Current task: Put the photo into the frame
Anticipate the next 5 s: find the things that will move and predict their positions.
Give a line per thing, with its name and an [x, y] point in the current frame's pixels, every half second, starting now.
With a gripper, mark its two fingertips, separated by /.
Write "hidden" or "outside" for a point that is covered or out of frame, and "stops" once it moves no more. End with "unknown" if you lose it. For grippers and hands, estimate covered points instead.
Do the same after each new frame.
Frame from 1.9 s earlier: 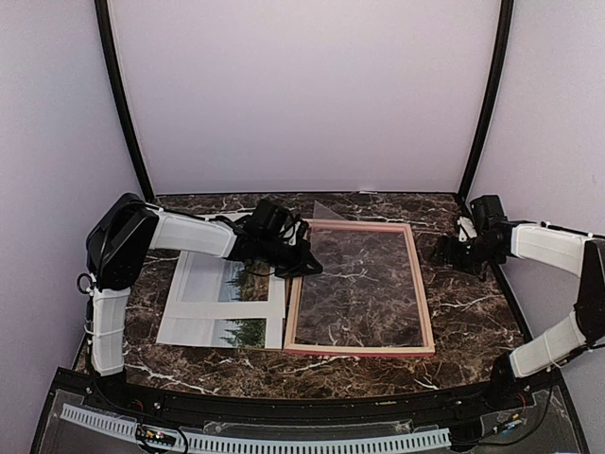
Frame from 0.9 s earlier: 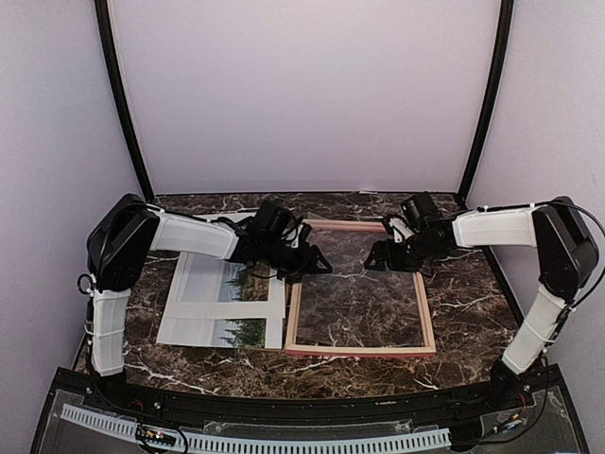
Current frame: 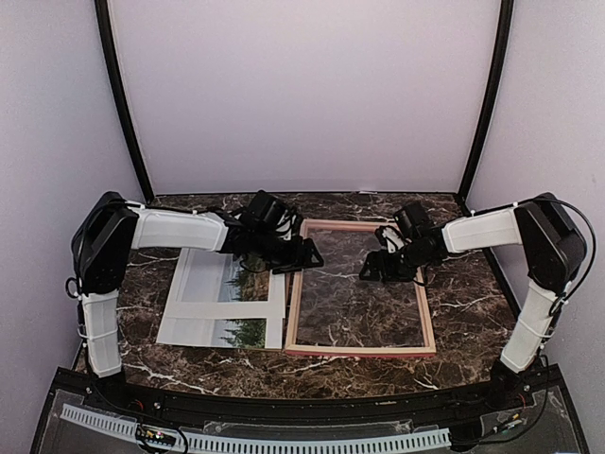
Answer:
robot's left gripper: [301, 268]/[323, 264] [290, 264]/[313, 263] [285, 270]/[308, 272] [287, 275]/[304, 277] [289, 282]/[305, 284] [295, 300]/[308, 301] [291, 281]/[309, 284] [288, 249]/[308, 252] [293, 244]/[307, 247] stops
robot's right gripper: [360, 277]/[383, 279] [360, 277]/[383, 279] [371, 262]/[395, 263] [406, 264]/[429, 265] [411, 275]/[426, 275] [417, 283]/[426, 282] [419, 283]/[430, 283] [413, 278]/[428, 278] [412, 278]/[424, 278] stops

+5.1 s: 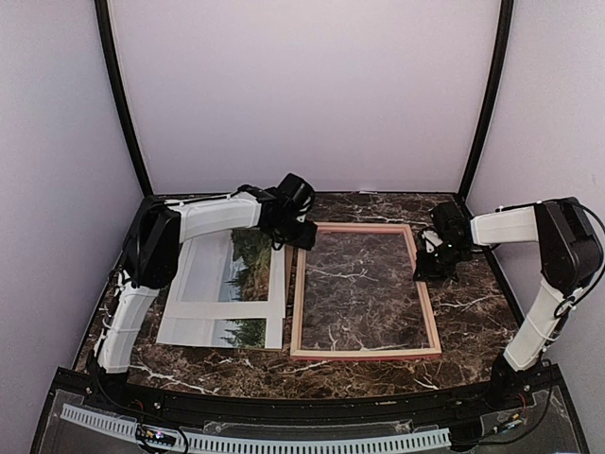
wooden picture frame: [361, 286] [363, 288] [372, 290] stops
clear plastic pane: [361, 286] [363, 288] [372, 291] stops
white mat border: [231, 263] [231, 263] [231, 263] [231, 263] [230, 263] [230, 262] [229, 262] [228, 261] [228, 259] [226, 253] [231, 228]
robot's left gripper: [293, 239]/[312, 243] [266, 203]/[289, 203] [210, 233]/[234, 231] [170, 246]/[192, 236] [165, 262]/[185, 252] [170, 265]/[187, 256] [173, 267]/[186, 261] [174, 259]/[183, 255] [178, 250]/[183, 247] [180, 244]/[182, 242] [174, 205]/[175, 204]
robot's right gripper: [414, 278]/[421, 278] [419, 278]/[424, 278] [428, 277]/[444, 277] [359, 244]/[382, 244] [272, 270]/[293, 268] [265, 281]/[284, 279] [263, 281]/[282, 280] [263, 281]/[281, 280] [263, 281]/[281, 280] [263, 281]/[281, 280] [275, 260]/[298, 260]

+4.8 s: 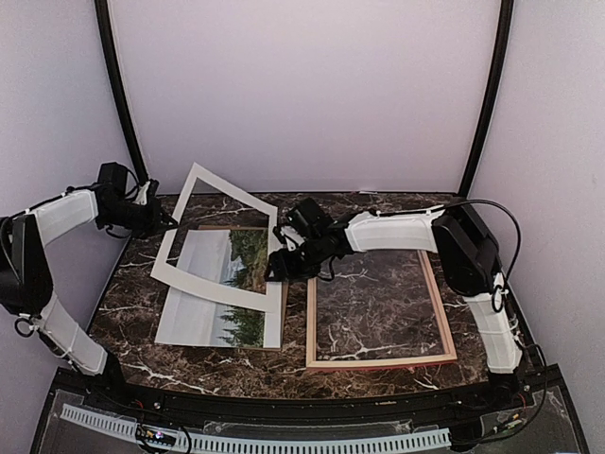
white mat border: [224, 242] [246, 197] [334, 189] [351, 265] [366, 287] [373, 287] stops
robot's left gripper: [177, 226]/[177, 225] [215, 177]/[215, 177] [279, 168]/[279, 168] [304, 262]/[304, 261] [319, 282]/[319, 281] [328, 291]/[331, 289] [324, 295]/[337, 285] [318, 304]/[338, 293] [314, 303]/[336, 295] [301, 297]/[327, 292] [234, 252]/[266, 245]
robot's right gripper: [266, 277]/[288, 276] [310, 228]/[333, 231] [406, 196]/[430, 205] [419, 216]/[445, 223] [419, 244]/[445, 248] [426, 276]/[450, 280] [420, 282]/[443, 287] [419, 282]/[442, 287] [418, 281]/[440, 286] [419, 276]/[441, 281] [380, 267]/[403, 270]

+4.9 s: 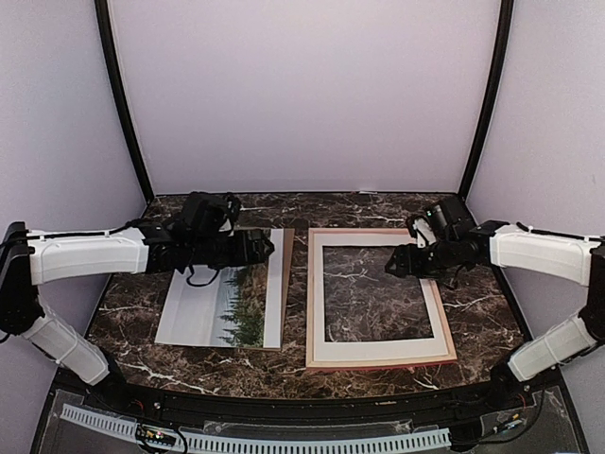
landscape photo: [227, 284] [227, 284] [224, 284] [221, 284] [219, 283] [218, 281] [199, 255] [227, 259] [267, 272] [296, 280] [303, 282]
robot's left gripper: [242, 254]/[274, 248] [182, 249]/[210, 240] [162, 264]/[185, 251] [168, 274]/[187, 261] [172, 271]/[182, 263] [178, 264]/[181, 260] [167, 235]/[167, 235] [166, 166]/[166, 165] [280, 245]/[281, 245] [340, 270]/[341, 269] [352, 277]/[356, 274]
robot's right gripper: [386, 269]/[409, 272] [294, 265]/[317, 264] [256, 290]/[276, 287] [249, 289]/[268, 287] [247, 290]/[265, 287] [247, 290]/[265, 287] [253, 278]/[274, 274] [293, 249]/[316, 246] [335, 253]/[359, 253] [352, 258]/[376, 263] [344, 254]/[365, 262]

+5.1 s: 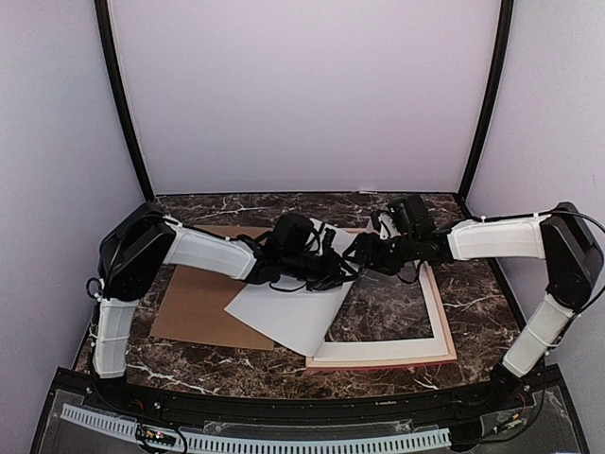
landscape photo: [304, 283] [306, 284] [315, 286] [352, 294] [371, 289] [375, 287] [375, 286] [372, 287] stops
robot's left gripper: [352, 280]/[357, 277] [352, 283]/[361, 277] [350, 287]/[363, 279] [333, 273]/[349, 271] [308, 264]/[326, 264] [302, 263]/[321, 264] [294, 257]/[315, 258] [291, 259]/[313, 260] [288, 259]/[309, 260] [280, 253]/[303, 255] [255, 245]/[283, 247]
robot's right gripper: [343, 256]/[364, 265] [352, 263]/[363, 267] [370, 263]/[370, 263] [402, 272]/[402, 272] [415, 257]/[415, 257] [419, 254]/[420, 254] [414, 252]/[414, 252] [410, 259]/[411, 259] [409, 257]/[412, 258] [409, 255]/[417, 257] [415, 245]/[431, 246]

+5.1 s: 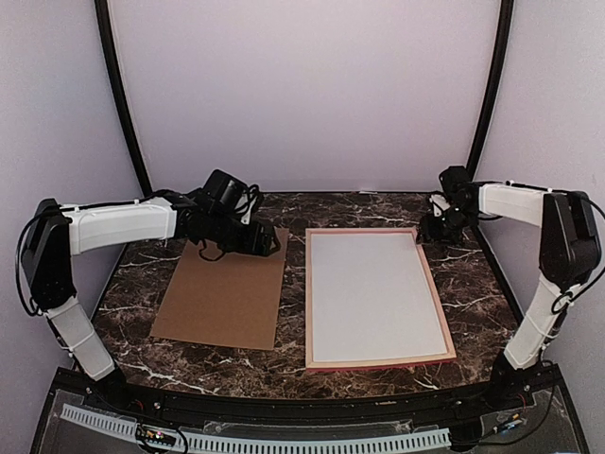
brown backing board: [227, 282] [227, 282] [227, 282] [227, 282] [227, 282] [227, 282] [227, 282] [227, 282] [227, 279] [226, 269] [227, 261]
robot's left gripper: [250, 244]/[278, 247] [201, 240]/[233, 237] [167, 252]/[191, 238] [166, 260]/[187, 243] [165, 270]/[188, 254] [163, 278]/[187, 263] [164, 277]/[189, 264] [169, 278]/[192, 263] [173, 277]/[192, 263] [172, 247]/[184, 236] [185, 244]/[193, 235]
robot's right gripper: [416, 241]/[433, 242] [361, 248]/[383, 244] [278, 277]/[302, 267] [274, 296]/[297, 287] [280, 292]/[304, 284] [268, 294]/[291, 288] [260, 293]/[287, 288] [255, 292]/[282, 290] stops

